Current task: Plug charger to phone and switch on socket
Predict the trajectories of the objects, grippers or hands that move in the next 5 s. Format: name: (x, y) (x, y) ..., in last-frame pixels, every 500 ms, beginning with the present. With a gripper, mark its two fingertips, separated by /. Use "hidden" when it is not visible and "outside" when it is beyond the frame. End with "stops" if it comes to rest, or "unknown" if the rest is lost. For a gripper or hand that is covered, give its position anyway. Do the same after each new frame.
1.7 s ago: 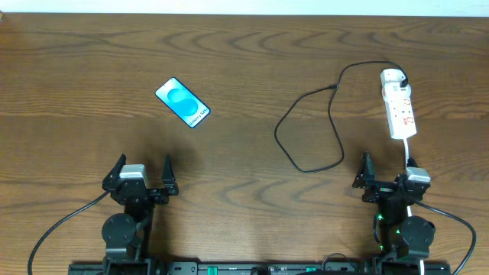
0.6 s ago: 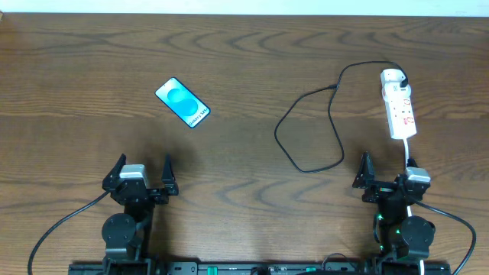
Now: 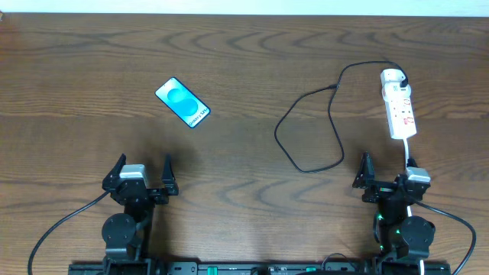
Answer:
robot's left gripper: (126, 157)/(167, 156) (120, 157)/(162, 156) (120, 158)/(161, 155) (107, 152)/(151, 147) (101, 133)/(147, 126) (108, 102)/(152, 90) (142, 105)/(181, 95) (120, 113)/(156, 85) (131, 86)/(165, 58) (147, 80)/(179, 55) (159, 87)/(188, 66)

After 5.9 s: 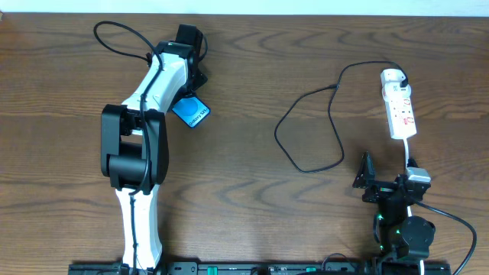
blue-screen Galaxy phone: (183, 102) (183, 102) (182, 103) (183, 109) (191, 120) (198, 126) (204, 131) (207, 132) stops
robot's left gripper: (164, 103)/(190, 84) (164, 109)/(188, 89) (167, 111)/(190, 92) (172, 114)/(189, 99) (176, 120)/(196, 107) (190, 131)/(211, 118) (196, 135)/(216, 121) (199, 136)/(220, 122) stops

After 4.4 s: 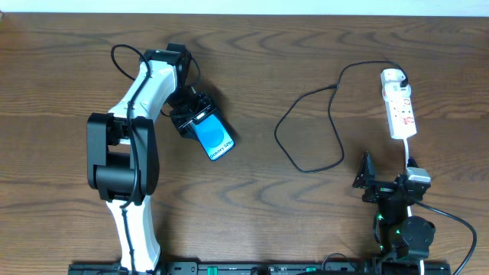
blue-screen Galaxy phone: (208, 132) (209, 132) (215, 132) (226, 131) (233, 130) stops
robot's left gripper: (200, 136)/(220, 122) (200, 136)/(220, 122) (207, 138)/(227, 122) (224, 136)/(241, 117) (228, 135)/(243, 115) stops
robot's right gripper: (368, 154)/(408, 159) (368, 154)/(408, 159) (368, 154)/(408, 159) (368, 154)/(408, 159) (368, 154)/(408, 159) (354, 155)/(381, 157) (345, 158)/(366, 154) (325, 135)/(349, 135) (267, 124)/(294, 125) (241, 132)/(267, 140) (233, 133)/(252, 141)

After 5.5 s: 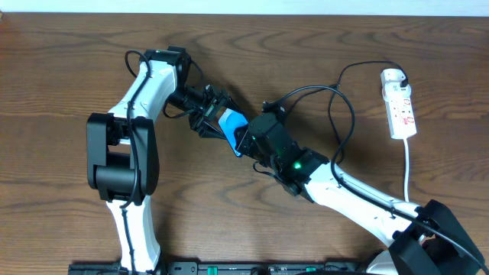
blue-screen Galaxy phone: (234, 130) (238, 130) (255, 128) (265, 119) (268, 117) (258, 123) (244, 131) (235, 140) (229, 144) (225, 142) (221, 141)
robot's left gripper: (228, 135)/(243, 115) (226, 136)/(247, 109) (198, 111)/(219, 83) (114, 143)/(156, 120) (123, 190)/(145, 163) (187, 148)/(182, 123) (217, 148)/(212, 121) (221, 135)/(216, 116) (223, 133)/(220, 122) (222, 131)/(221, 126) (221, 130)/(221, 126)
robot's right gripper: (236, 132)/(240, 134) (238, 133)/(238, 133) (274, 125)/(274, 125) (281, 111)/(281, 111) (275, 124)/(275, 124) (270, 126)/(270, 126) (250, 136)/(250, 136) (237, 147)/(237, 147) (232, 149)/(232, 149) (230, 149)/(230, 149) (227, 148)/(227, 148)

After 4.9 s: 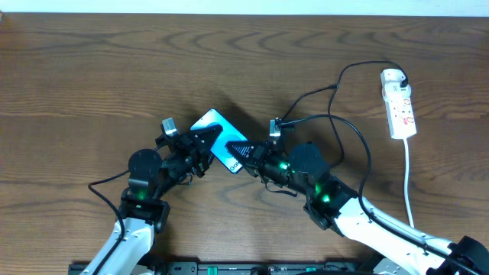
blue-screen Galaxy phone: (222, 141) (221, 141) (221, 144) (224, 138) (231, 119) (247, 119) (250, 134) stops
black charger cable: (329, 113) (329, 113) (329, 113) (329, 113) (329, 113) (329, 113) (329, 113) (329, 113) (329, 113) (331, 117) (337, 132)
robot's left gripper: (221, 130)/(220, 126) (221, 129)/(221, 128) (221, 131)/(221, 130) (214, 142)/(214, 141) (221, 119)/(221, 118) (246, 112)/(246, 110) (253, 124)/(253, 123) stops
robot's right gripper: (228, 148)/(228, 148) (227, 148)/(227, 150) (219, 152)/(226, 164) (235, 145)/(257, 145) (275, 135)/(301, 139) (311, 128)/(345, 143) (300, 96)/(338, 107) (306, 87)/(329, 99) (306, 85)/(322, 98) (312, 85)/(317, 88) (290, 130)/(298, 131)

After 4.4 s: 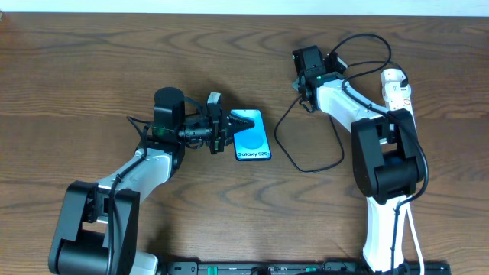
blue-screen Galaxy phone: (250, 135) (250, 135) (250, 135) (250, 135) (250, 135) (249, 126) (247, 116) (247, 113) stops
black charger cable: (329, 113) (336, 131) (338, 136) (338, 135) (338, 135) (346, 137) (342, 148) (335, 154) (329, 156) stops
robot's left gripper: (254, 125)/(254, 124) (254, 125)/(254, 124) (254, 125)/(254, 124) (254, 125)/(254, 124) (254, 125)/(254, 124) (252, 118)/(253, 117) (248, 102)/(248, 101) (248, 97)/(248, 97) (249, 99)/(249, 98) stops
robot's right gripper: (311, 83)/(320, 90) (294, 117)/(295, 117) (281, 126)/(298, 126) (286, 121)/(294, 122) (292, 121)/(292, 121) (304, 123)/(304, 123) (305, 148)/(305, 148) (266, 182)/(266, 182) (265, 179)/(265, 179) (261, 177)/(261, 177) (260, 175)/(260, 175)

